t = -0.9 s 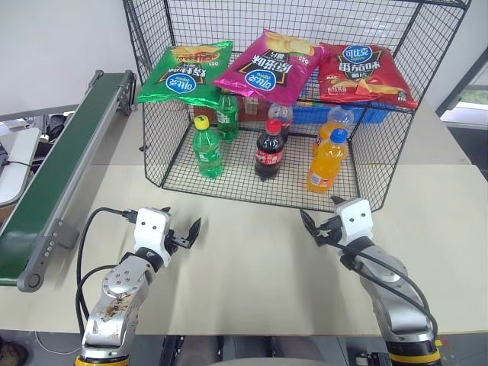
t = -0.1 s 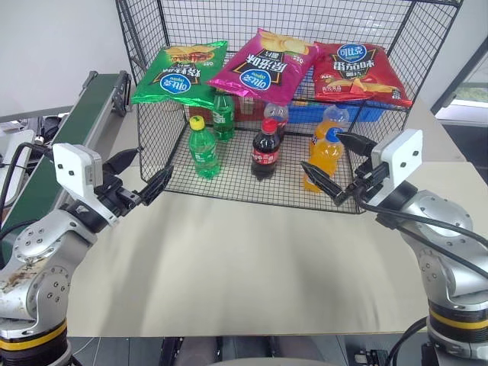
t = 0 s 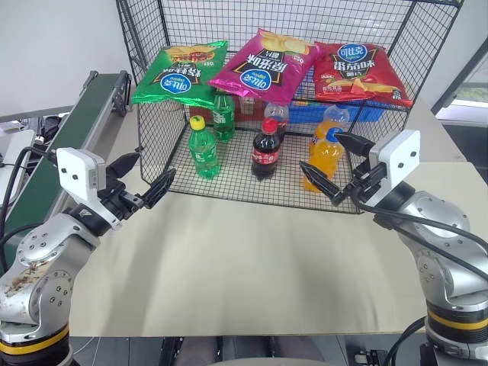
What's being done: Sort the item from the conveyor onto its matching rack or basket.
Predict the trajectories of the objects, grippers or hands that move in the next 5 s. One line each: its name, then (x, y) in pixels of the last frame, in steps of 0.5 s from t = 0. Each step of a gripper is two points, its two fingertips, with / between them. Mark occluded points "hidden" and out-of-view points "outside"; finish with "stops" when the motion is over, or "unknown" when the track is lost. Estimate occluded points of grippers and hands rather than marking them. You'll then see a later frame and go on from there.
green chip bag: (181, 74) (112, 70) (43, 66) (37, 57) (94, 93) (71, 121) (57, 145) (42, 175) (36, 194) (33, 203) (28, 210)
left gripper: (140, 153)/(175, 169) (142, 156)/(177, 172) (144, 159)/(179, 176) (142, 166)/(178, 182) (117, 180)/(156, 192) (80, 181)/(124, 186) outside (6, 222)/(5, 250) (5, 217)/(6, 248) (6, 223)/(6, 248) (7, 228)/(6, 242)
right gripper: (299, 161)/(334, 134) (296, 162)/(331, 136) (294, 163)/(328, 137) (289, 165)/(322, 138) (280, 163)/(310, 133) (265, 160)/(291, 125) (243, 162)/(262, 119) (233, 162)/(249, 115) (234, 164)/(245, 113) stops

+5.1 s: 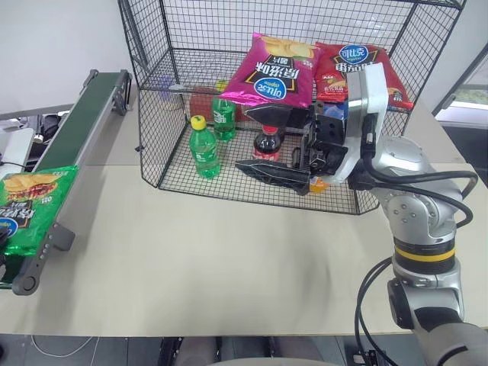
green chip bag: (27, 211) (76, 156) (137, 53) (159, 40) (174, 36) (176, 49) (186, 61) (200, 71) stops
left gripper: (8, 229)/(6, 240) (56, 130)/(56, 140) (101, 0)/(101, 12) (141, 0)/(140, 12) (161, 5)/(160, 19) (174, 34)/(172, 47) (181, 54)/(179, 65) (191, 73)/(190, 82) (194, 53)/(193, 89) (192, 63)/(189, 102) (187, 92)/(181, 111)
right gripper: (235, 164)/(244, 112) (236, 156)/(250, 108) (242, 150)/(262, 104) (246, 145)/(271, 98) (247, 143)/(273, 95) (249, 137)/(277, 91) (252, 124)/(282, 79) (254, 112)/(287, 69) (254, 113)/(287, 71) (253, 117)/(285, 76) (252, 122)/(283, 82)

